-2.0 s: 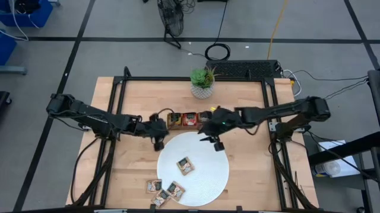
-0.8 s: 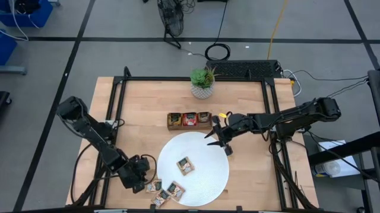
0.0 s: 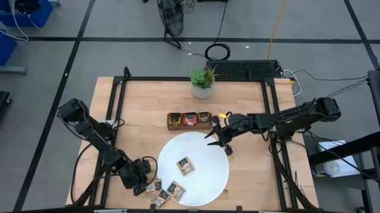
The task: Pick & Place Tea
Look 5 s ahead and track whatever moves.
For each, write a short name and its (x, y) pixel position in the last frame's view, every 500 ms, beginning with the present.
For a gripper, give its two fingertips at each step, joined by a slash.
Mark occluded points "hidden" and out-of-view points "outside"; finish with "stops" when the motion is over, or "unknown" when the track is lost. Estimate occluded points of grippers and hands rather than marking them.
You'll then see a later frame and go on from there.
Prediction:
beige tea bag: (154, 186) (154, 186) (154, 186) (156, 173) (182, 134) (191, 128) (192, 125) stops
beige tea bag: (160, 198) (160, 198) (160, 198) (164, 205) stops
robot's left gripper: (148, 182)/(148, 187) (148, 182)/(149, 187) (149, 183)/(149, 184) (151, 172)/(151, 172) (175, 131)/(175, 131) (187, 121)/(187, 121) stops
robot's right gripper: (206, 144)/(204, 139) (206, 144)/(204, 139) (206, 144)/(204, 139) (206, 142)/(204, 137) (203, 134)/(203, 129) (199, 126)/(199, 121) (199, 127)/(199, 122) (197, 127)/(197, 122) (194, 131)/(194, 126) (195, 128)/(195, 123) (195, 125)/(195, 125)

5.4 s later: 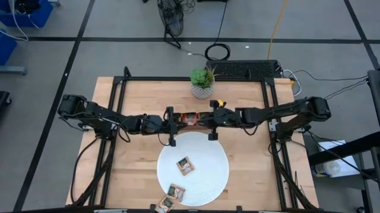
beige tea bag: (192, 121) (192, 122) (191, 122) (192, 121) (192, 121) hidden hidden hidden hidden (204, 117) (204, 117)
robot's left gripper: (189, 124)/(189, 125) (187, 125)/(187, 126) (186, 125)/(186, 126) (186, 125)/(186, 126) (186, 125)/(186, 126) (186, 125)/(186, 126) (186, 125)/(186, 126) (185, 127)/(185, 129) (170, 168)/(170, 168) (168, 207)/(168, 207) (165, 209)/(165, 209)
robot's right gripper: (199, 119)/(199, 119) (208, 120)/(208, 120) (207, 120)/(207, 120) (209, 121)/(209, 121) (205, 120)/(205, 120) (204, 121)/(204, 121) (204, 117)/(204, 115) (204, 116)/(204, 112) (204, 113)/(204, 109) (207, 114)/(208, 110) (206, 120)/(207, 116)

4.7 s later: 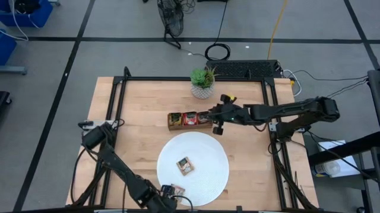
beige tea bag: hidden hidden hidden hidden hidden hidden (155, 162) (181, 127) (189, 117) (194, 118) (195, 117)
robot's left gripper: outside (162, 202)/(162, 202) (140, 172)/(140, 172) (140, 179)/(142, 186) (137, 177)/(140, 185) (142, 175)/(144, 179) (151, 165)/(151, 166) (177, 129)/(177, 129) (185, 117)/(184, 117) (190, 118)/(190, 119) (192, 119)/(192, 119)
robot's right gripper: (207, 115)/(208, 111) (206, 122)/(207, 117) (206, 122)/(207, 118) (207, 125)/(208, 120) (206, 124)/(207, 119) (206, 124)/(207, 119) (206, 124)/(207, 120) (205, 129)/(205, 125) (203, 123)/(203, 117) (200, 121)/(199, 116) (198, 119)/(198, 117)

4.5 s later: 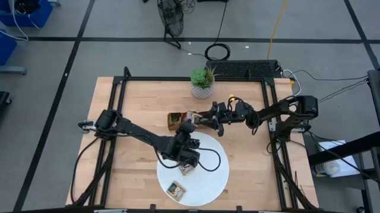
beige tea bag: (194, 118) (195, 117) (197, 117) (203, 117) hidden hidden hidden hidden hidden hidden hidden
robot's left gripper: (190, 118)/(190, 119) (192, 119)/(192, 119) (192, 127)/(192, 128) (182, 127)/(183, 129) (181, 124)/(182, 125) (178, 123)/(179, 124) stops
robot's right gripper: (200, 121)/(199, 116) (198, 119)/(198, 117) (200, 115)/(200, 115) (208, 111)/(208, 111) (207, 121)/(207, 121) (203, 119)/(203, 119) (206, 121)/(206, 121) (204, 120)/(204, 120) (200, 117)/(200, 117) (197, 110)/(196, 108) (199, 123)/(199, 122)

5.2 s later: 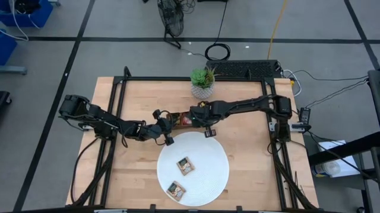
beige tea bag: (176, 191) (176, 191) (176, 191) (176, 191) (176, 191) (176, 191) (176, 191) (174, 189) (171, 188) (166, 189) (166, 189)
beige tea bag: (185, 166) (185, 166) (185, 166) (185, 166) (185, 166) (185, 166) hidden hidden hidden hidden (190, 124)
robot's left gripper: (177, 122)/(178, 123) (177, 122)/(178, 123) (177, 122)/(178, 123) (177, 122)/(178, 123) (179, 130)/(179, 131) (180, 149)/(180, 156) (189, 169)/(189, 178) (186, 161)/(188, 169) (184, 168)/(184, 169) (186, 152)/(186, 152) (190, 125)/(189, 126)
robot's right gripper: (202, 122)/(202, 122) (203, 123)/(203, 123) (205, 120)/(205, 120) (201, 122)/(201, 122) (199, 124)/(199, 124) (206, 120)/(206, 120) (211, 117)/(211, 117) (212, 117)/(212, 117) (212, 117)/(212, 117) (211, 120)/(211, 120) (205, 126)/(205, 123)

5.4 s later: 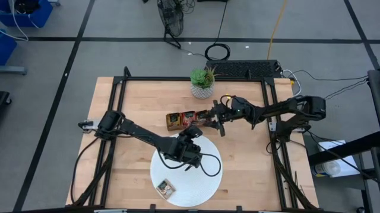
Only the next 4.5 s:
beige tea bag: (195, 122) (197, 123) (198, 123) (196, 118) (197, 115) (200, 116) stops
robot's left gripper: (193, 125)/(192, 126) (196, 129)/(195, 129) (199, 131)/(198, 131) (193, 135)/(192, 138) (188, 135)/(188, 138) (180, 129)/(181, 132) (179, 127)/(180, 131) (179, 127)/(180, 131) (179, 127)/(180, 131) (181, 139)/(181, 142)
robot's right gripper: (202, 124)/(201, 118) (201, 127)/(199, 122) (200, 125)/(200, 125) (200, 113)/(200, 113) (204, 114)/(204, 114) (206, 115)/(206, 115) (208, 116)/(208, 116) (206, 121)/(206, 121) (205, 116)/(205, 114) (204, 114)/(205, 109)

